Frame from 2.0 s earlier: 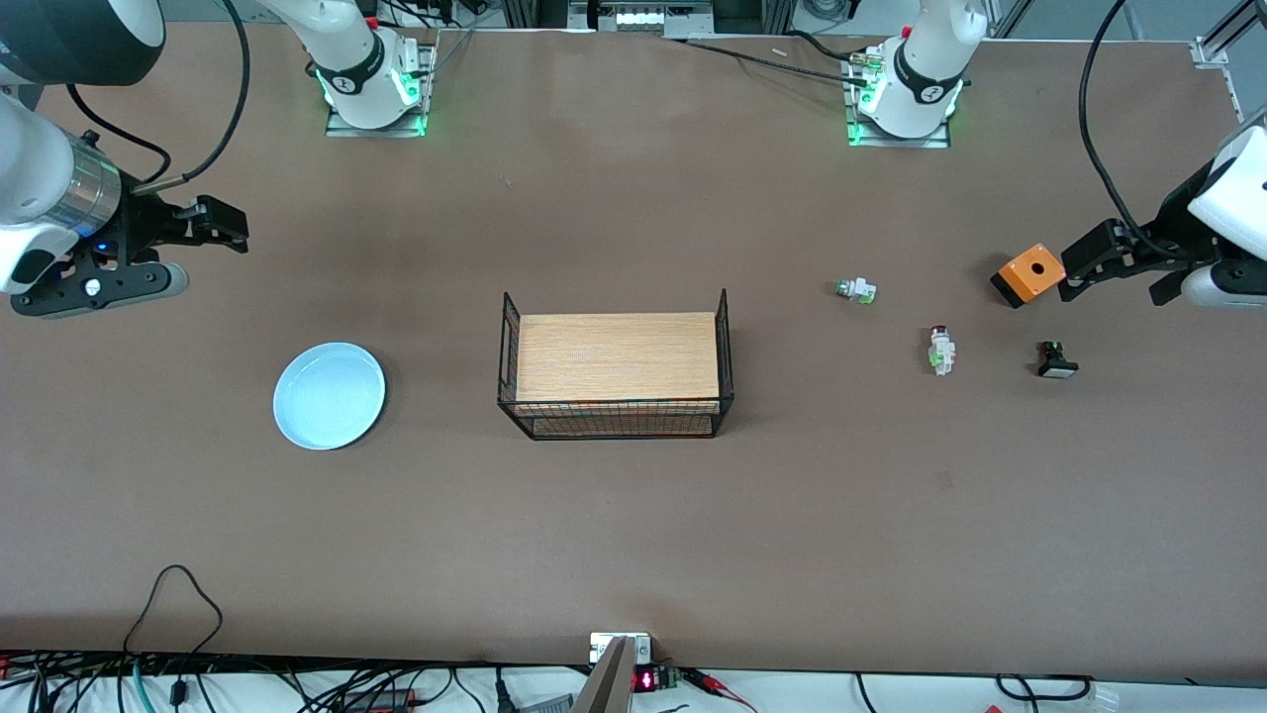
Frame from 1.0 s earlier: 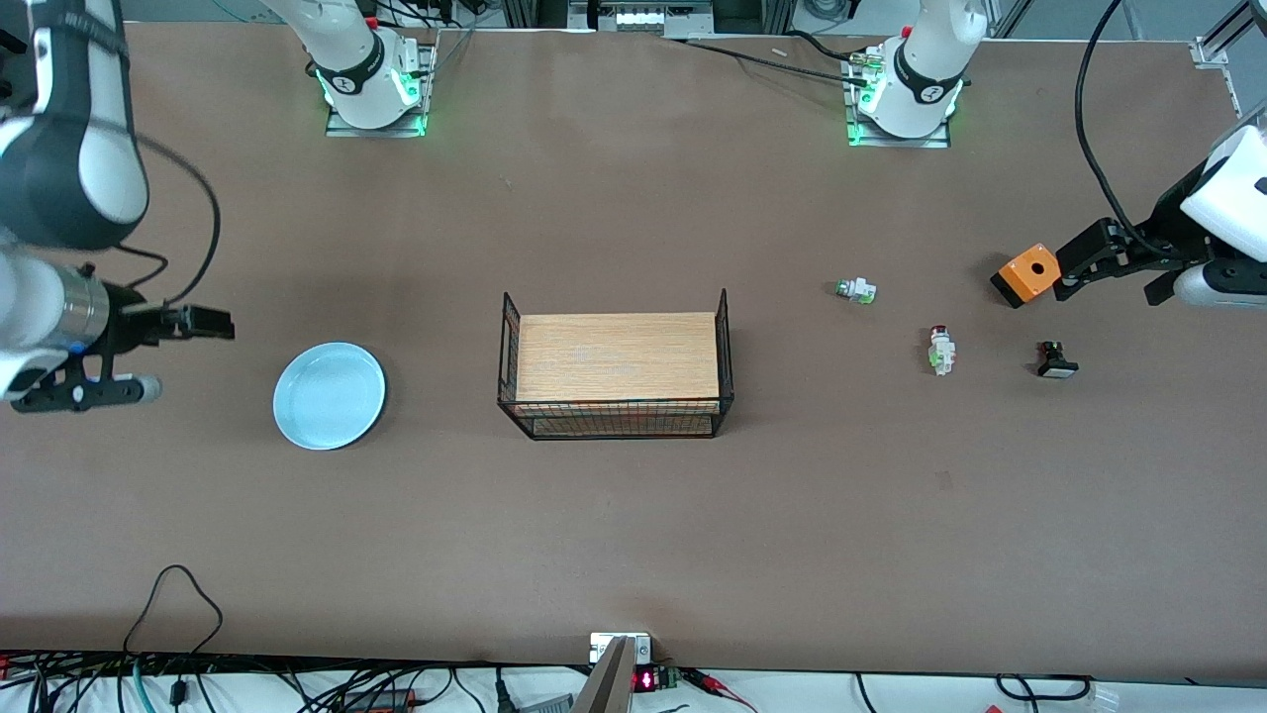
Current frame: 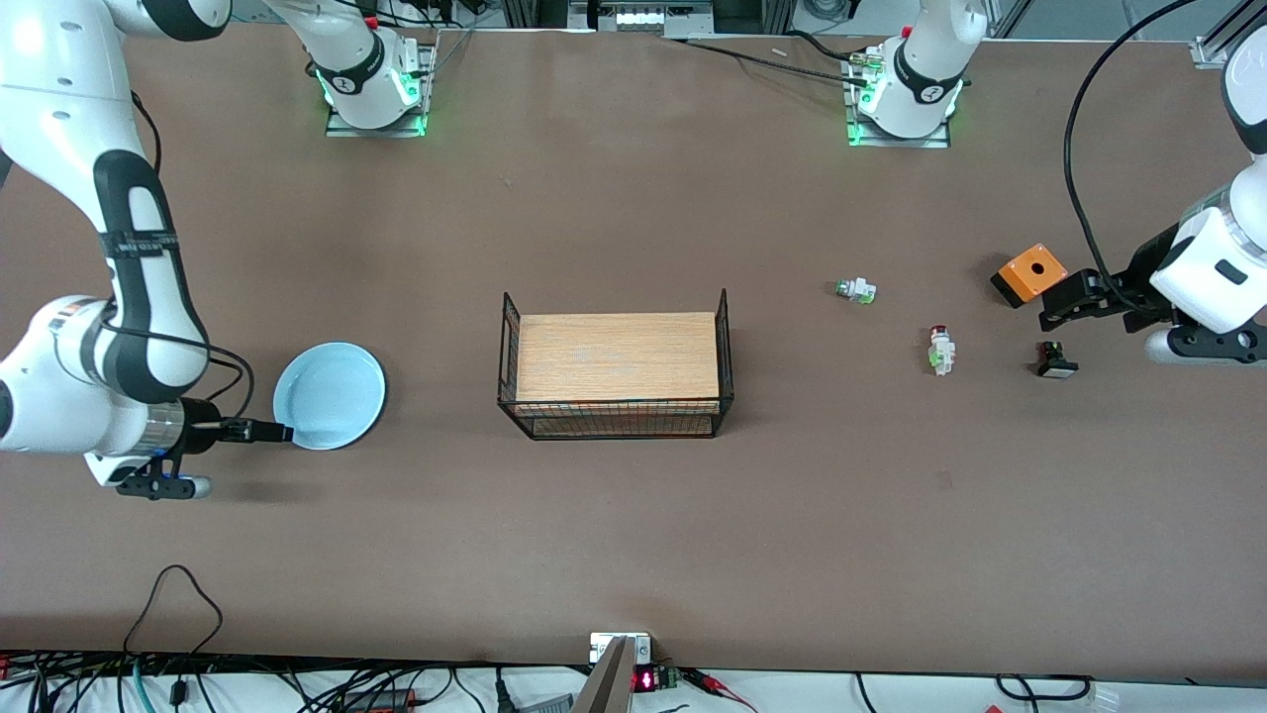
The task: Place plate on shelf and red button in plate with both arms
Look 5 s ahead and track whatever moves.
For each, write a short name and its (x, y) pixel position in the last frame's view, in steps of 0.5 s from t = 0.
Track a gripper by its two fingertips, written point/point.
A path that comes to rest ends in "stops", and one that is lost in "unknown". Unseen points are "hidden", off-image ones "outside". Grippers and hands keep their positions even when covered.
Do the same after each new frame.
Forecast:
light blue plate: (329, 396) (329, 396) (327, 400) (335, 432) (320, 415) (290, 370) (289, 326) (370, 311) (449, 323) (529, 335) (591, 344)
robot's left gripper: (1044, 324)/(1122, 326) (1036, 339)/(1113, 341) (1021, 350)/(1094, 352) (1014, 352)/(1086, 353) (1012, 354)/(1084, 355) (1011, 353)/(1084, 359) (1016, 354)/(1088, 358) (959, 353)/(1030, 363) (951, 351)/(1022, 361) (950, 351)/(1022, 358) (962, 350)/(1035, 354)
robot's right gripper: (241, 430)/(287, 433) (257, 441)/(302, 440) (271, 439)/(306, 436) (285, 436)/(288, 436) (277, 420)/(278, 420) (217, 365)/(219, 364) (213, 323)/(215, 323) (310, 286)/(312, 286) (422, 296)/(424, 297) (494, 320)/(496, 320) (527, 333)/(529, 333)

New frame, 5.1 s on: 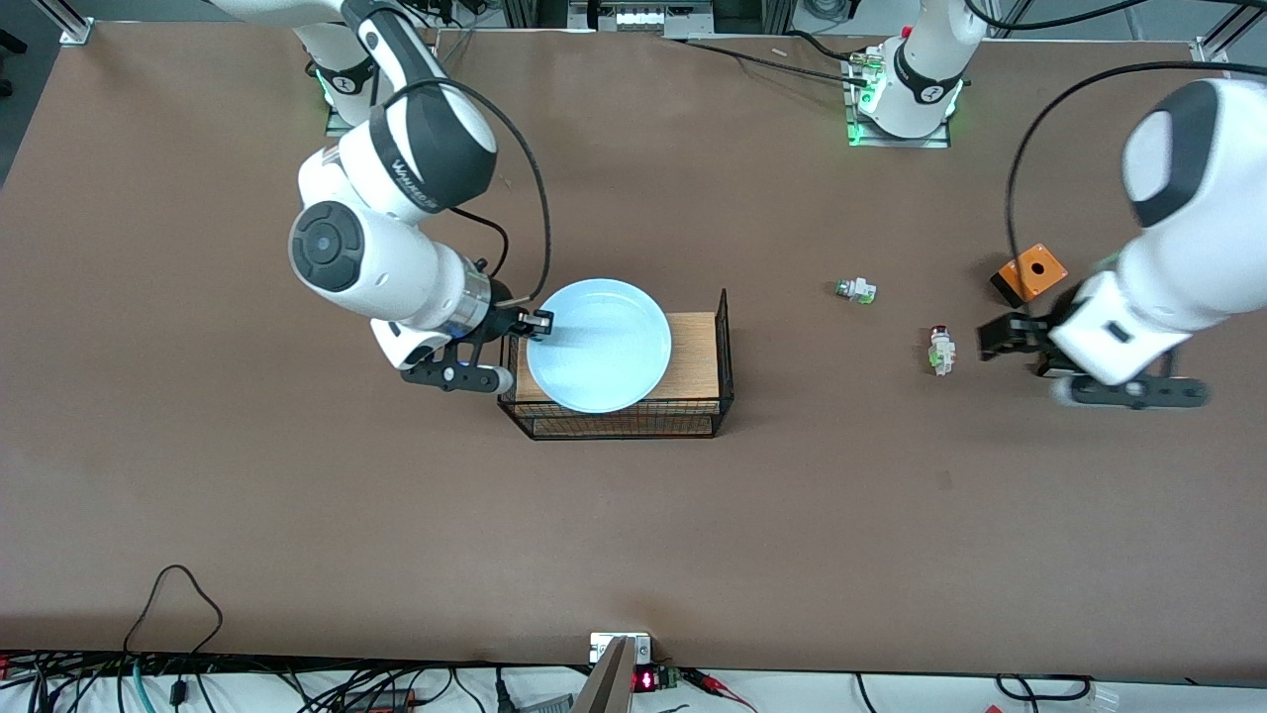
light blue plate: (600, 345) (602, 332) (594, 313) (605, 330) (615, 342) (622, 344) stops
robot's left gripper: (987, 354)/(1060, 356) (1050, 355)/(1123, 350) (1039, 347)/(1113, 344) (1052, 327)/(1128, 324) (1030, 323)/(1104, 321) (992, 342)/(1059, 341) (967, 353)/(1028, 353) (939, 346)/(994, 346) (919, 349)/(969, 350) (920, 355)/(968, 356) (924, 350)/(950, 351)
robot's right gripper: (536, 333)/(537, 333) (532, 315)/(534, 315) (528, 301)/(530, 301) (546, 320)/(548, 320) (553, 335)/(556, 335) (563, 338)/(573, 339) (544, 348)/(587, 351) (513, 323)/(572, 327) (313, 302)/(384, 299) (198, 283)/(275, 273) (198, 281)/(275, 272)

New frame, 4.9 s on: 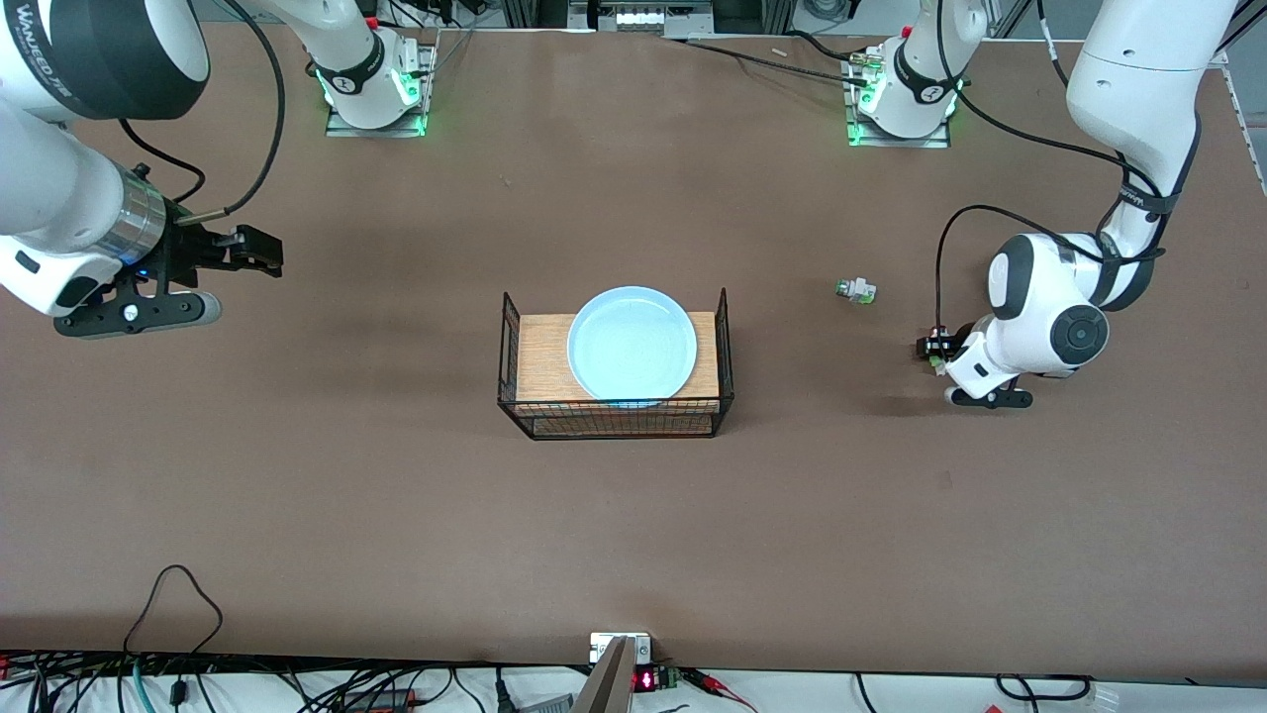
red button with white and green body: (940, 351) (936, 345) (958, 343) (965, 342) (960, 340) (956, 339) hidden hidden hidden hidden hidden
robot's left gripper: (921, 351)/(955, 352) (922, 343)/(939, 344) (934, 343)/(953, 344) (975, 345)/(997, 347) (970, 344)/(994, 348) (899, 322)/(923, 327) (801, 283)/(824, 288) (731, 286)/(754, 290) (668, 285)/(691, 288) (634, 302)/(656, 304) (629, 327)/(651, 329)
robot's right gripper: (196, 279)/(274, 270) (185, 298)/(261, 291) (143, 266)/(217, 260) (155, 241)/(229, 233) (156, 243)/(230, 236) (149, 257)/(224, 250) stops

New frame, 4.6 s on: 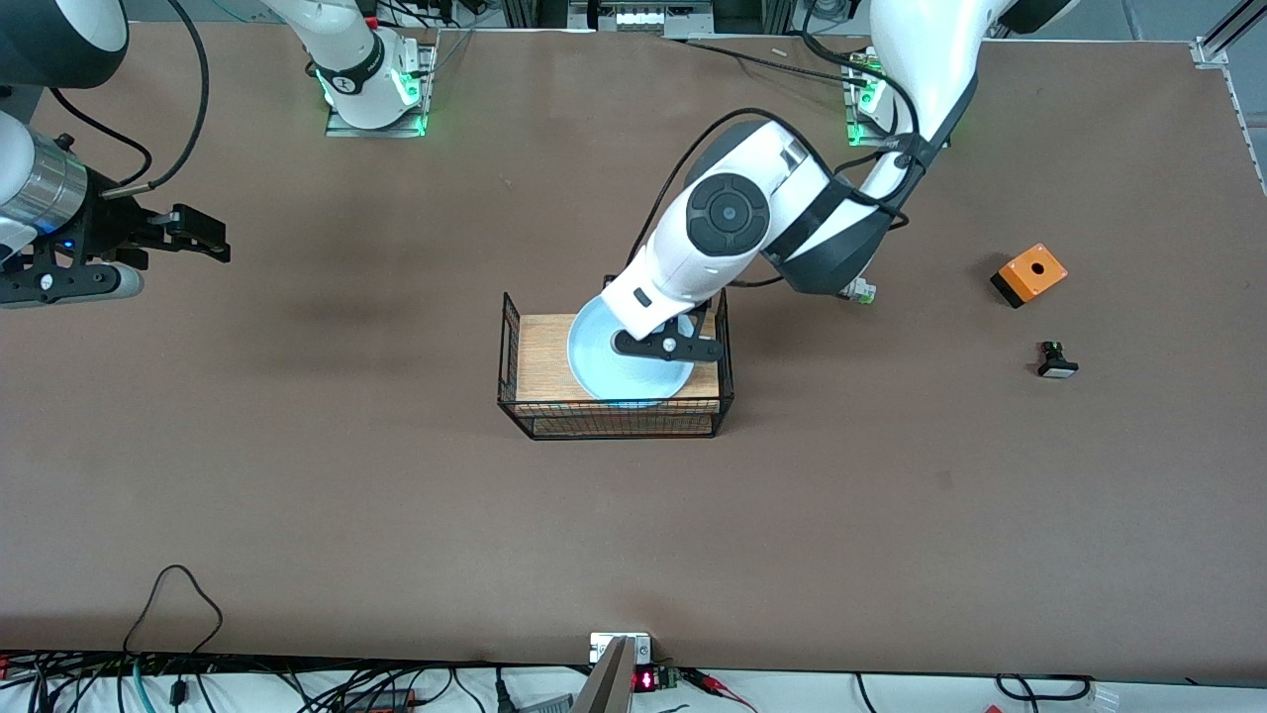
robot's left gripper: (630, 307)/(652, 310) (629, 328)/(651, 330) (626, 327)/(649, 330) (611, 334)/(670, 342) (625, 343)/(691, 350) (752, 348)/(827, 351) (962, 376)/(1039, 372) (1079, 370)/(1158, 367) (1074, 342)/(1159, 340) (1077, 311)/(1159, 309) (1084, 301)/(1167, 298)

